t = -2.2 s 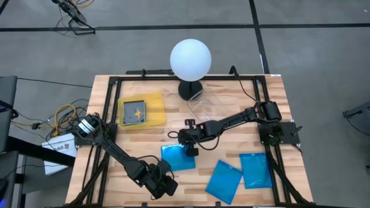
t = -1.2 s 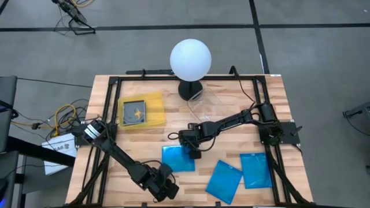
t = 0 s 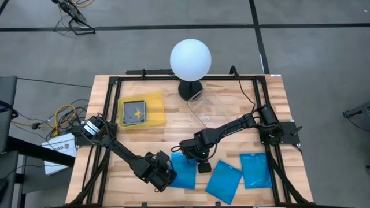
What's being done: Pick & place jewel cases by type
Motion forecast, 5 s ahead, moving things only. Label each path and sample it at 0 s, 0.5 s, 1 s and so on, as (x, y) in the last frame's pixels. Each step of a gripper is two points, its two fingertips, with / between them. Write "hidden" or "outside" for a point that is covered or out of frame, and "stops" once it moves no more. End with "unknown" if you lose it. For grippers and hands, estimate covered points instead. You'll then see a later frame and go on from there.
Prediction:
blue jewel case: (183, 170) (183, 170) (183, 170) (183, 170) (183, 170) (183, 170) (180, 171) (182, 173) (186, 165) (169, 145) (160, 140)
robot's left gripper: (165, 164)/(165, 164) (164, 165)/(164, 165) (164, 166)/(164, 166) (160, 174)/(163, 175) (167, 173)/(174, 174) (167, 172)/(173, 173) (169, 170)/(176, 171) (172, 172)/(179, 174) (174, 156)/(181, 159) (192, 166)/(197, 167) (185, 163)/(190, 166)
robot's right gripper: (200, 164)/(200, 163) (212, 165)/(212, 165) (204, 168)/(204, 168) (201, 170)/(201, 170) (200, 170)/(200, 170) (196, 169)/(196, 169) (192, 169)/(192, 169) (191, 167)/(191, 167) stops

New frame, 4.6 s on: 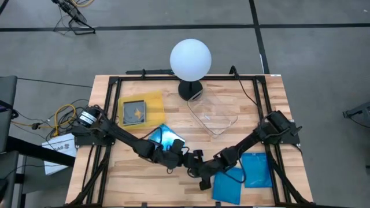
blue jewel case: (165, 140) (159, 140) (159, 140) (158, 140) (167, 155) (166, 156) (165, 157) (165, 157) (165, 157) (167, 156) (169, 155)
robot's left gripper: (192, 165)/(197, 167) (177, 164)/(183, 167) (154, 150)/(162, 153) (152, 147)/(158, 150) (163, 162)/(164, 164) (161, 164)/(161, 164) (144, 166)/(144, 166) (148, 164)/(148, 164) (151, 162)/(151, 162) (155, 158)/(155, 158) (157, 156)/(157, 156)
robot's right gripper: (187, 166)/(187, 166) (188, 163)/(188, 163) (188, 157)/(188, 157) (186, 156)/(186, 156) (189, 158)/(189, 158) (193, 157)/(193, 157) (189, 156)/(189, 156) (186, 153)/(186, 153) (185, 151)/(185, 151) (183, 158)/(183, 158) (182, 159)/(184, 157)

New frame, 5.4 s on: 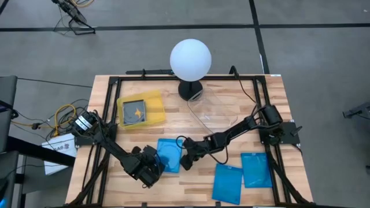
blue jewel case: (169, 155) (171, 150) (172, 153) (175, 152) (181, 152) (186, 152) (187, 146) (188, 140) (192, 124) (195, 109) (198, 101)
robot's left gripper: (156, 155)/(156, 155) (163, 157)/(163, 157) (161, 158)/(161, 158) (159, 159)/(159, 159) (158, 161)/(158, 161) (158, 161)/(159, 161) (158, 162)/(158, 162) (159, 163)/(159, 163) (160, 163)/(160, 163) (160, 162)/(160, 162) (162, 159)/(162, 159)
robot's right gripper: (178, 160)/(183, 155) (165, 157)/(169, 155) (171, 160)/(172, 159) (173, 162)/(173, 162) (184, 155)/(184, 155) (195, 155)/(195, 155) (194, 141)/(194, 141) (192, 143)/(192, 143) (196, 160)/(196, 160) (208, 131)/(208, 131) (207, 102)/(207, 102)

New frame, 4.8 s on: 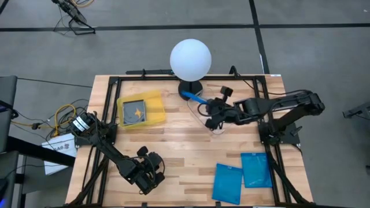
blue jewel case: (198, 99) (201, 104) (204, 105) (205, 102) (205, 105) (205, 110) (206, 113) (207, 114) (210, 118) stops
robot's left gripper: (161, 160)/(161, 160) (163, 158)/(163, 158) (164, 155)/(164, 155) (165, 153)/(165, 153) (165, 153)/(165, 153) (165, 154)/(165, 154) (165, 154)/(165, 154) (165, 154)/(165, 154) (165, 154)/(165, 154) (172, 157)/(172, 157) (180, 161)/(180, 161)
robot's right gripper: (207, 102)/(207, 102) (206, 106)/(206, 106) (209, 105)/(210, 105) (208, 105)/(210, 102) (208, 107)/(210, 103) (206, 114)/(210, 106) (207, 118)/(211, 110) (211, 122)/(215, 115) (210, 127)/(212, 120) (213, 148)/(213, 140) (229, 170)/(229, 166)

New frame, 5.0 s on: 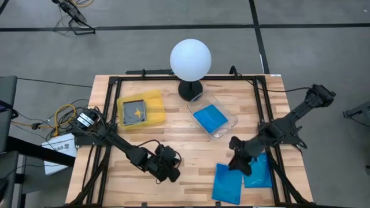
blue jewel case: (227, 184) (227, 184) (227, 184) (226, 183) (216, 177) (204, 168) (201, 165) stops
robot's left gripper: (180, 161)/(180, 161) (181, 165)/(181, 166) (183, 165)/(184, 166) (182, 165)/(183, 166) (180, 164)/(180, 166) (181, 159)/(182, 160) (186, 155)/(187, 156) (183, 155)/(183, 155) (185, 159)/(185, 159) stops
robot's right gripper: (229, 170)/(229, 166) (239, 185)/(239, 185) (247, 191)/(247, 191) (242, 189)/(242, 189) (227, 183)/(227, 183) (215, 171)/(215, 171) (214, 170)/(214, 170) (213, 169)/(213, 169) (214, 170)/(214, 170) (224, 172)/(224, 172) (220, 169)/(220, 169)

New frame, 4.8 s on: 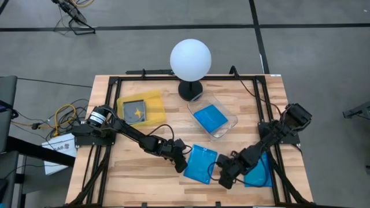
blue jewel case: (201, 165) (201, 165) (196, 160) (195, 158) (195, 159) (193, 162) (190, 165) (189, 163) (188, 160) (187, 156) (182, 149)
robot's left gripper: (185, 158)/(185, 158) (184, 161)/(185, 162) (185, 161)/(188, 164) (191, 162)/(194, 165) (192, 163)/(194, 165) (191, 168)/(191, 168) (187, 172)/(187, 172) (182, 165)/(182, 165) (181, 160)/(181, 161) (182, 162)/(182, 162) (177, 155)/(177, 155)
robot's right gripper: (223, 172)/(223, 172) (212, 167)/(212, 167) (209, 164)/(209, 164) (206, 160)/(206, 160) (207, 161)/(207, 161) (217, 167)/(217, 167) (229, 164)/(229, 164) (228, 160)/(228, 160) (227, 155)/(227, 155) (227, 155)/(227, 155) (230, 154)/(230, 154)

